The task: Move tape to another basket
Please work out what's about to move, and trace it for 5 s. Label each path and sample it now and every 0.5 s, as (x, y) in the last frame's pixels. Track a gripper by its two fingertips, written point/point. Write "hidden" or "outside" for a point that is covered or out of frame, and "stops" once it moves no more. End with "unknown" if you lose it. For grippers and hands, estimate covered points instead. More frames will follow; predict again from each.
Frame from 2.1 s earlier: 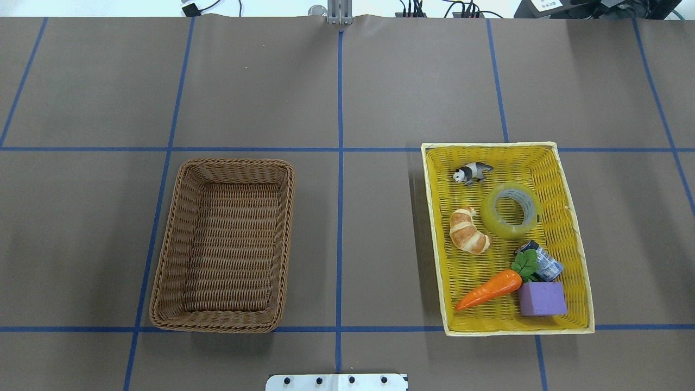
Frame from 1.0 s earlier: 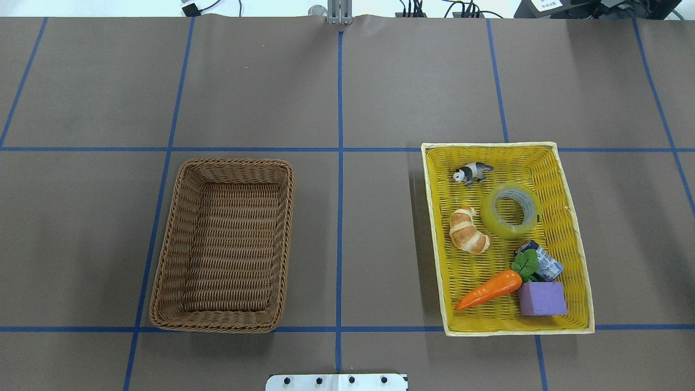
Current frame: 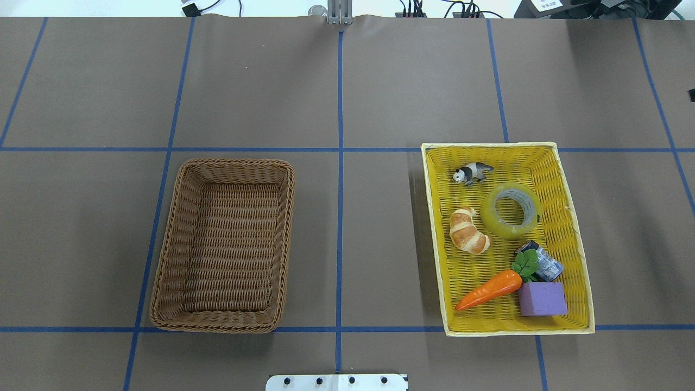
yellow tape roll: (510, 211) (510, 211) (510, 211) (510, 211) (510, 211) (518, 187) (522, 137) (468, 88) (399, 58) (340, 58) (331, 75)
robot's left gripper: outside outside outside outside outside outside outside outside/(18, 63) (131, 49)/(158, 46) (256, 91)/(281, 92) (286, 98)/(312, 99)
robot's right gripper: (694, 95)/outside (567, 113)/(602, 103) (520, 158)/(556, 144) (509, 190)/(539, 176) (509, 207)/(536, 193) (517, 200)/(524, 196) (541, 131)/(550, 128) (486, 72)/(495, 72) (416, 60)/(425, 60) (357, 59)/(366, 59) (336, 73)/(346, 73)

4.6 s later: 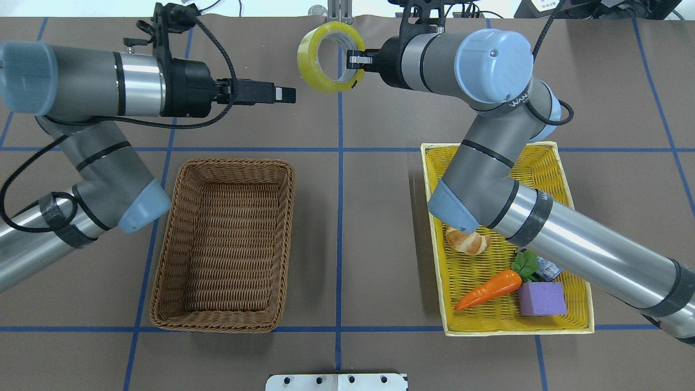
yellow tape roll: (331, 58) (331, 78) (330, 99) (325, 102) (323, 102) (318, 104) (299, 117) (264, 146) (239, 180) (242, 201) (239, 211)
robot's left gripper: (266, 94)/(292, 95) (286, 98)/(312, 99) (284, 93)/(311, 93) (286, 94)/(312, 93) (296, 94)/(312, 93) (293, 96)/(308, 95) (273, 112)/(287, 108) (233, 146)/(239, 131) (220, 185)/(226, 172) (227, 205)/(235, 196) (218, 208)/(228, 201)
robot's right gripper: (351, 60)/(360, 60) (338, 77)/(348, 77) (349, 99)/(358, 99) (342, 102)/(352, 102) (341, 101)/(351, 100) (333, 102)/(373, 100) (405, 74)/(447, 75) (544, 49)/(589, 41) (693, 58)/outside outside outside

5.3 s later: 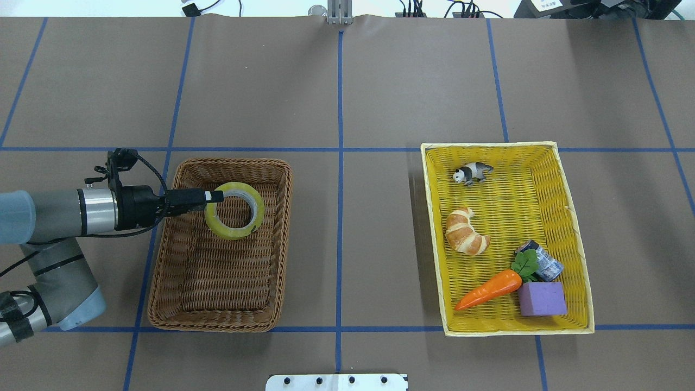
robot's left gripper: (206, 202)/(222, 195) (175, 149)/(190, 142) (71, 73)/(97, 72) outside outside outside outside outside stops

